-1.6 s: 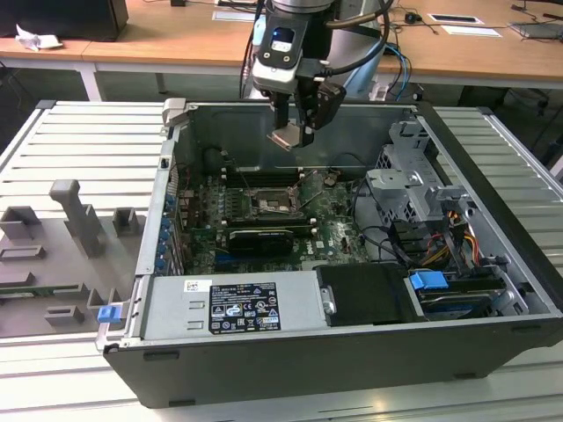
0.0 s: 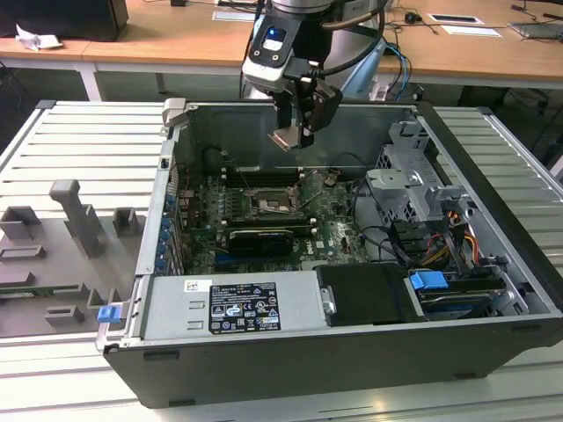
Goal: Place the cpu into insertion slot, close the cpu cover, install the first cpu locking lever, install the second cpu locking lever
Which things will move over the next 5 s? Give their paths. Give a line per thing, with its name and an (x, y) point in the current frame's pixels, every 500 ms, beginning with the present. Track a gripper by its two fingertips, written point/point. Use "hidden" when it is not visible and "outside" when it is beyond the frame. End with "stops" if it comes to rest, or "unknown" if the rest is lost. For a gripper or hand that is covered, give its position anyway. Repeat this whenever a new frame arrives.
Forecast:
silver square CPU: (289, 138) (289, 139) (289, 140) (289, 141) (288, 143) (288, 144) (288, 145) (288, 147) (288, 149) stops
gripper: (303, 150)/(285, 134) (303, 151)/(286, 134) (302, 153)/(288, 135) (302, 155)/(289, 137) (301, 157)/(289, 139) (301, 158)/(288, 140) (301, 158)/(288, 140) (301, 160)/(288, 142) (300, 161)/(289, 143) (299, 165)/(291, 147) (297, 169)/(291, 150)

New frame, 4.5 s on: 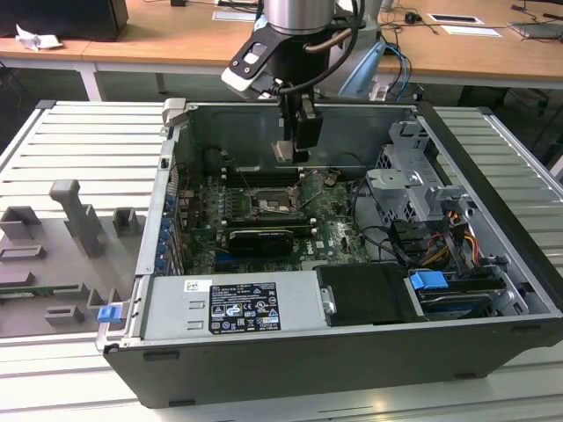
silver square CPU: (288, 151) (287, 153) (287, 154) (287, 156) (287, 158) (287, 160) (286, 162) (285, 165) (284, 168) (283, 171) (282, 174)
gripper: (299, 165)/(291, 147) (297, 169)/(291, 150) (297, 170)/(291, 151) (296, 171)/(291, 152) (296, 173)/(291, 154) (296, 173)/(291, 154) (295, 175)/(291, 156) (293, 180)/(290, 161) (292, 183)/(289, 164) stops

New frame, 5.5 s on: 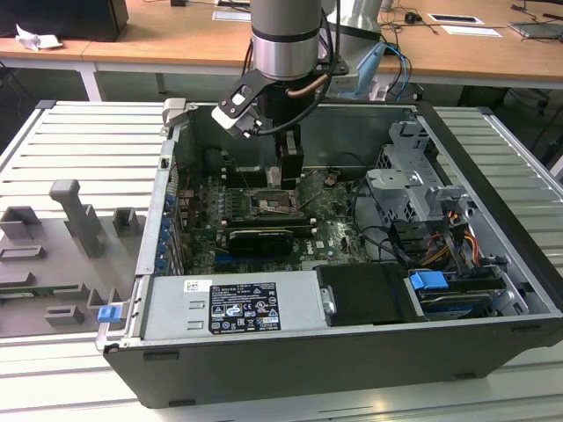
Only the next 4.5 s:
silver square CPU: (280, 178) (279, 181) (276, 184) (273, 187) (271, 190) (271, 193) (272, 195) stops
gripper: (288, 191)/(284, 171) (287, 196)/(283, 177) (285, 198)/(281, 179) (279, 202)/(276, 183) (278, 203)/(275, 184) (277, 204)/(274, 186) (276, 208)/(273, 190) (276, 210)/(273, 192) stops

